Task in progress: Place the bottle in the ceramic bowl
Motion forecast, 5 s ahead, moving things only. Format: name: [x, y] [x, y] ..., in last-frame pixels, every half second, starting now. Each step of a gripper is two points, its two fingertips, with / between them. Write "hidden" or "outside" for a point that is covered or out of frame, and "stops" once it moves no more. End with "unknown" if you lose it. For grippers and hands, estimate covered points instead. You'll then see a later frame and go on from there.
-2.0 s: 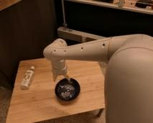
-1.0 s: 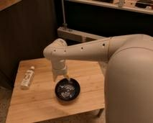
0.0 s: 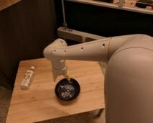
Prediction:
robot's right gripper: [52, 80]/[67, 78] [52, 80]/[67, 78] [50, 73]/[64, 72] [45, 68]/[59, 68] [41, 67]/[54, 67] [37, 66]/[51, 65] [34, 65]/[48, 65] [29, 65]/[43, 66] [26, 65]/[40, 67] [25, 65]/[39, 66] [25, 66]/[39, 67]

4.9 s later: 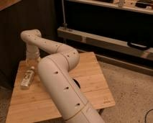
robot's right gripper: [25, 66]/[39, 67] [25, 67]/[39, 68] [23, 69]/[36, 69] [21, 70]/[34, 71] [21, 73]/[34, 73] [22, 75]/[34, 74] [27, 75]/[29, 74] [30, 74]/[31, 74] [25, 76]/[36, 74] [22, 76]/[38, 73] [22, 77]/[38, 74]

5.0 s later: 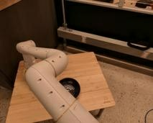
clear plastic bottle with white cap: hidden hidden [33, 78] [35, 77] [40, 75] [48, 72] [51, 70] [56, 72] [59, 75] [61, 79] [64, 82]
robot's right gripper: [22, 77]/[38, 74] [23, 77]/[39, 74] [28, 77]/[36, 77] [30, 77]/[31, 77] [38, 73]/[39, 73] [47, 70]/[48, 70] [48, 68]/[49, 68] [52, 70]/[53, 69] [56, 72]/[56, 72] [58, 76]/[59, 75] [60, 79]/[61, 78]

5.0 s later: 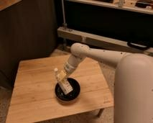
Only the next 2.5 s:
robot's right gripper: [60, 79]/[61, 78] [56, 84]/[63, 79] stops

